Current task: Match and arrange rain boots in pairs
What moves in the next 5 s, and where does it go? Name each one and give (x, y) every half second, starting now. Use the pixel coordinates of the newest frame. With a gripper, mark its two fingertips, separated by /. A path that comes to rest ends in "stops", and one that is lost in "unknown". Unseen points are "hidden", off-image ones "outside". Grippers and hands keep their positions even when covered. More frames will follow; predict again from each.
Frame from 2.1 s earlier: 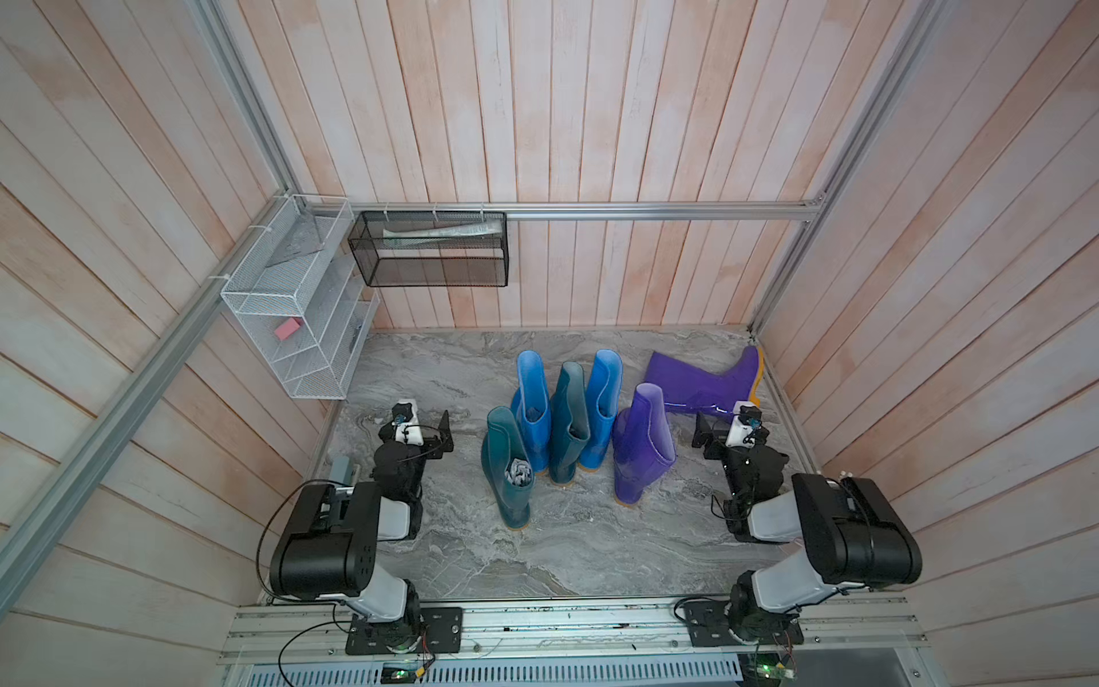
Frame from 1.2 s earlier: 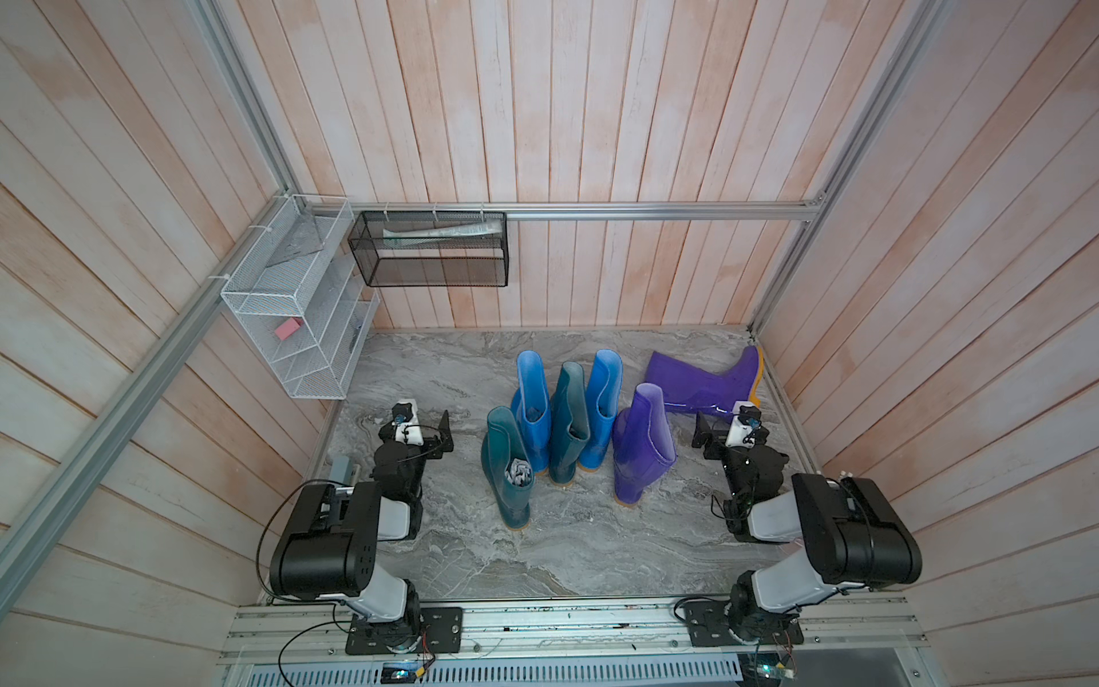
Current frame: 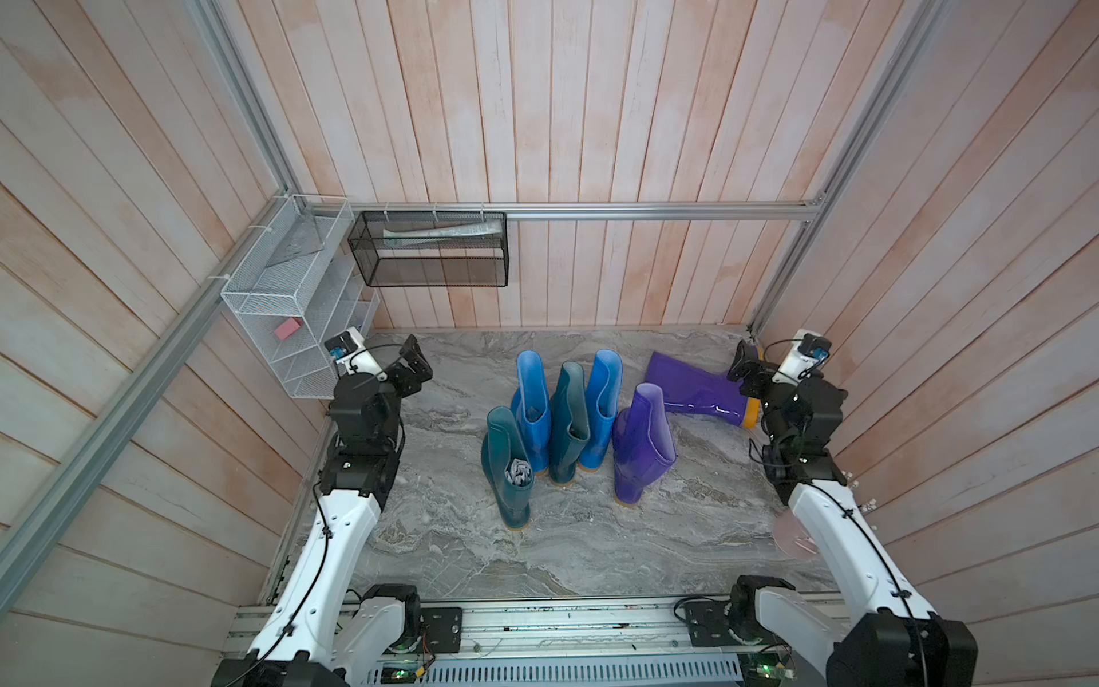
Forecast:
teal rain boot: (507, 465) (507, 465) (507, 465) (507, 465) (503, 462) (478, 432) (458, 373) (453, 359) stops
robot's left gripper: (370, 357)/(414, 338) (457, 398)/(501, 383) (484, 455)/(529, 446) (503, 451)/(526, 450) (504, 448)/(505, 448) (467, 406)/(468, 406) (448, 349)/(449, 349) (439, 335)/(441, 335) (433, 329)/(444, 333) (426, 301)/(455, 304) (525, 338)/(556, 341)
robot's right gripper: (742, 342)/(789, 354) (697, 341)/(738, 346) (692, 362)/(731, 367) (694, 366)/(729, 371) (697, 367)/(729, 372) (695, 369)/(726, 373) (691, 371)/(720, 375) (687, 375)/(715, 379) (681, 377)/(710, 381) stops

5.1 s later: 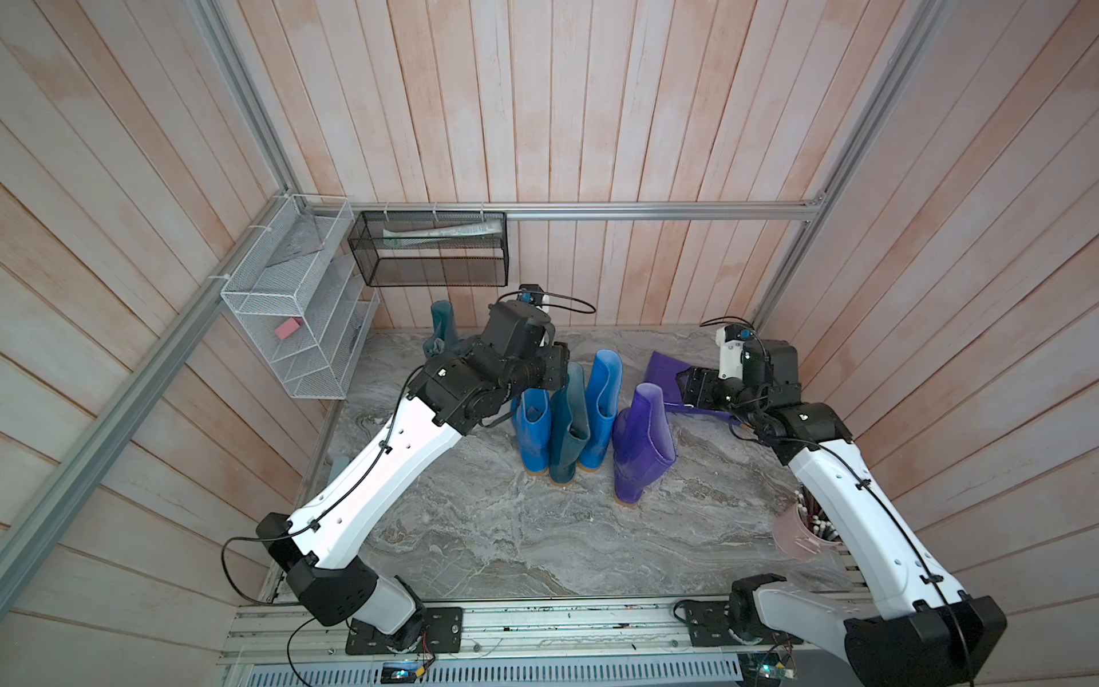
teal rain boot: (568, 423) (568, 423) (568, 423) (564, 424) (552, 391) (539, 326) (503, 294) (512, 289) (516, 294) (528, 293) (528, 292)
robot's left gripper: (538, 353)/(568, 355) (559, 386)/(588, 389) (566, 396)/(587, 399) (572, 400)/(574, 400) (566, 366)/(568, 366) (544, 283)/(546, 283) (491, 240)/(493, 241) (504, 237)/(506, 239) (527, 252)/(528, 253) (535, 247)/(536, 248) (536, 239)/(538, 240)

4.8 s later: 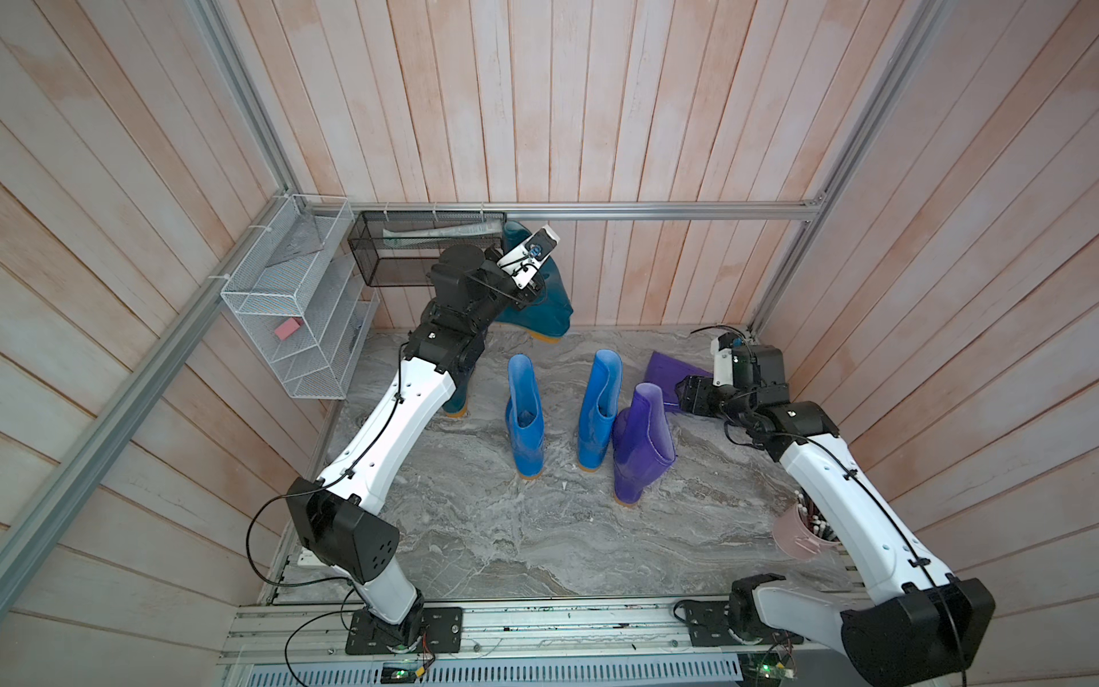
teal rain boot: (531, 287) (523, 299) (516, 312) (508, 325) (484, 349) (488, 359) (483, 364) stops
robot's left gripper: (537, 245)/(538, 246) (536, 247)/(537, 248) (535, 284)/(536, 285) (503, 301)/(504, 302) (477, 319)/(479, 319) (475, 330)/(476, 330) (475, 339)/(476, 340) (467, 329)/(481, 330) (479, 323)/(505, 322) (507, 364)/(540, 361) (513, 382)/(547, 381)

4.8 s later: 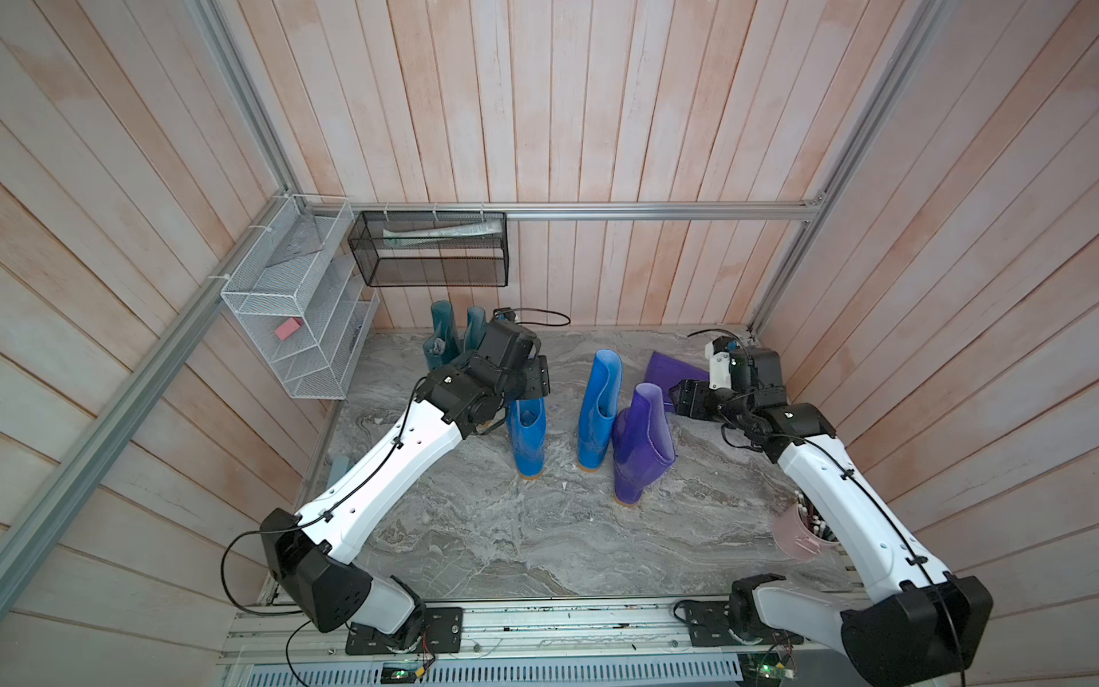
blue rain boot: (525, 416) (525, 416) (526, 416) (536, 414) (539, 399) (535, 374) (536, 358) stops
robot's left gripper: (510, 373)/(545, 370) (521, 386)/(545, 386) (535, 389)/(537, 389) (540, 379)/(542, 379) (537, 364)/(539, 364) (531, 339)/(533, 340) (533, 329)/(535, 329) (532, 325)/(534, 326) (532, 328)/(533, 329) (528, 319)/(538, 322) (523, 301)/(547, 306)

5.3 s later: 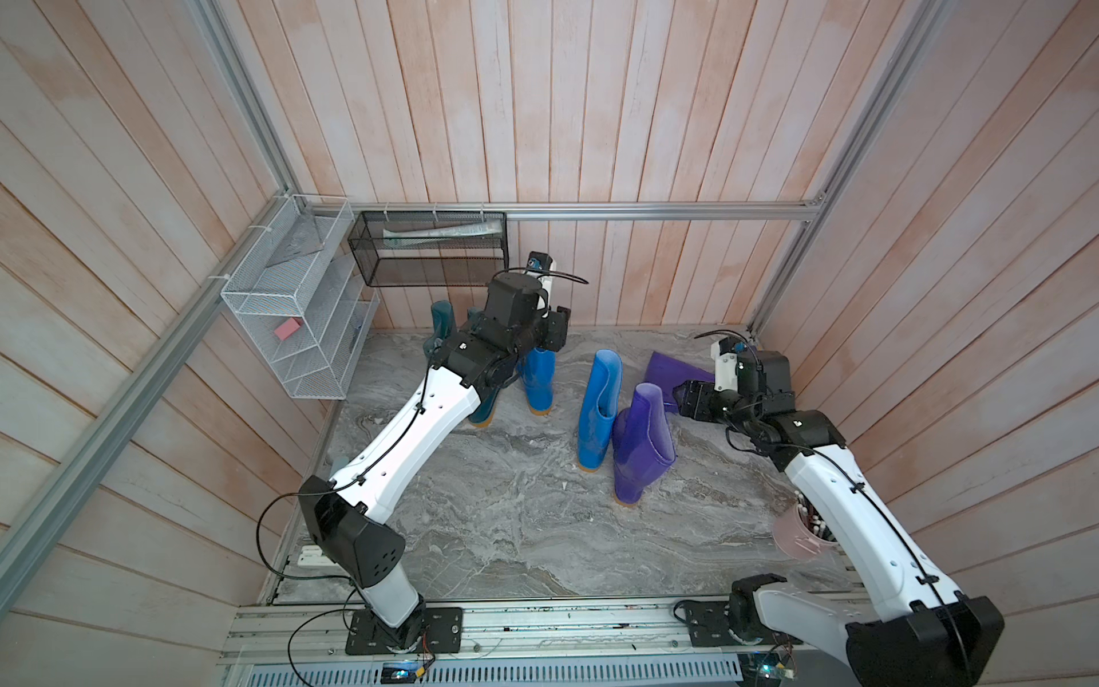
blue rain boot: (599, 409) (599, 409) (599, 409) (599, 409) (599, 409) (598, 403) (591, 379) (580, 353) (571, 351) stops
robot's left gripper: (541, 307)/(568, 313) (577, 352)/(605, 360) (596, 377)/(624, 385) (598, 386)/(625, 394) (608, 389)/(616, 391) (605, 381)/(607, 381) (594, 358)/(596, 358) (578, 326)/(580, 326) (571, 329)/(573, 329) stops

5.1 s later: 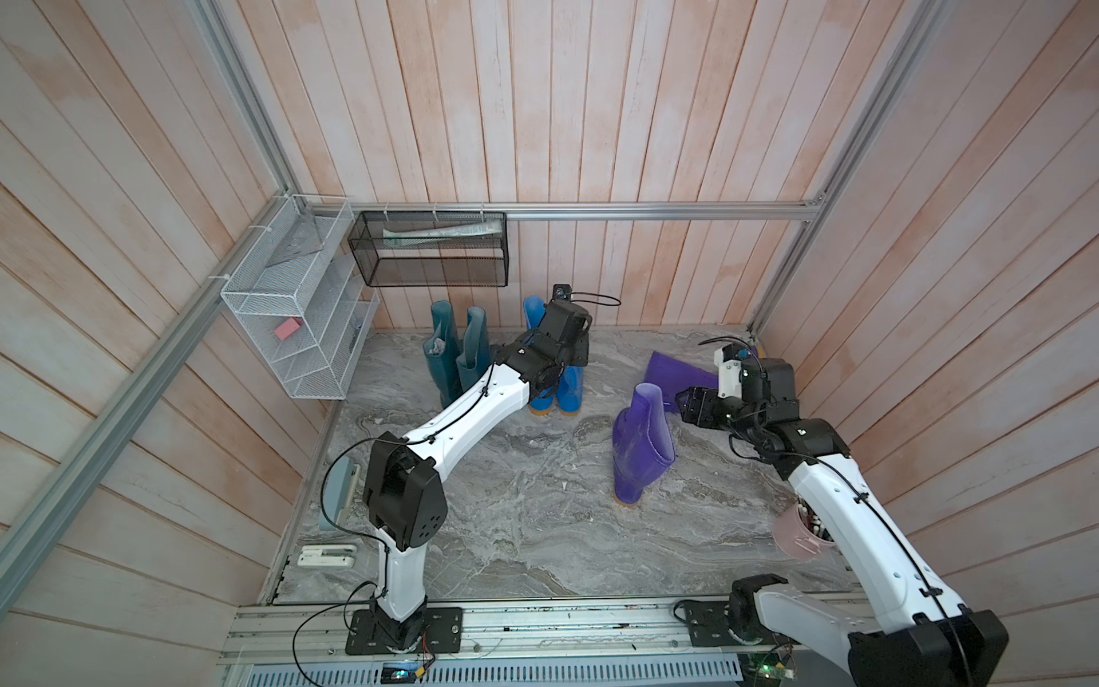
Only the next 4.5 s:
purple rain boot: (642, 443) (642, 443) (642, 443) (642, 443) (642, 443) (642, 443) (640, 433) (641, 409) (641, 384) (631, 369)
robot's left gripper: (569, 335)/(571, 335) (564, 324)/(582, 325) (564, 315)/(586, 316) (557, 333)/(583, 336) (527, 351)/(555, 352) (517, 364)/(546, 365) (512, 364)/(541, 364) (505, 364)/(535, 364) stops
robot's right gripper: (678, 397)/(708, 401) (677, 397)/(708, 401) (677, 390)/(709, 394) (645, 392)/(678, 391) (634, 418)/(664, 418) (637, 419)/(652, 419) (643, 406)/(644, 406) (651, 379)/(653, 378) (652, 352)/(654, 352) (641, 336)/(643, 336)

